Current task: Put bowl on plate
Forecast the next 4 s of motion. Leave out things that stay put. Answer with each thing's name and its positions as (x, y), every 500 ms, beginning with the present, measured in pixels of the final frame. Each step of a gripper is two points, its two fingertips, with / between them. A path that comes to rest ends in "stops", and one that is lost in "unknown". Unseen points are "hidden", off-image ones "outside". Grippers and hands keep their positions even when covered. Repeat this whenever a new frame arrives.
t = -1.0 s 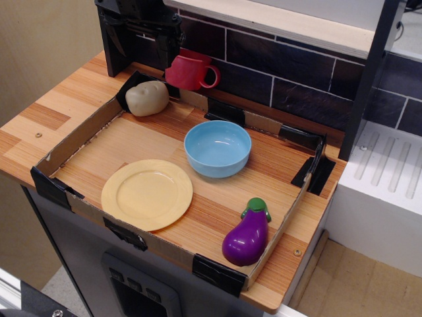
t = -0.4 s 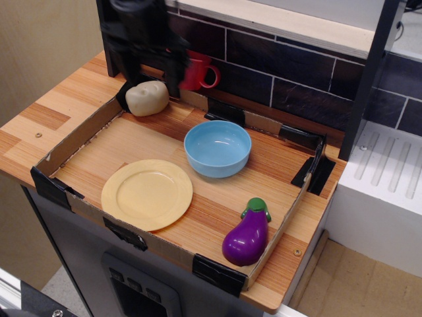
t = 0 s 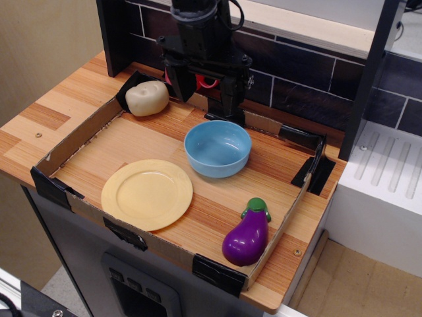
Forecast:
light blue bowl: (218, 149) (218, 149) (218, 149) (198, 144) (167, 136) (136, 136) (127, 165) (141, 181) (143, 181)
black robot gripper: (184, 102)/(230, 116) (200, 132)/(247, 148) (214, 162)/(256, 179) (204, 161)/(234, 175) (182, 149)/(203, 160) (159, 146)/(172, 155) (144, 172)/(160, 181) (148, 176)/(174, 186) (142, 156)/(191, 171)

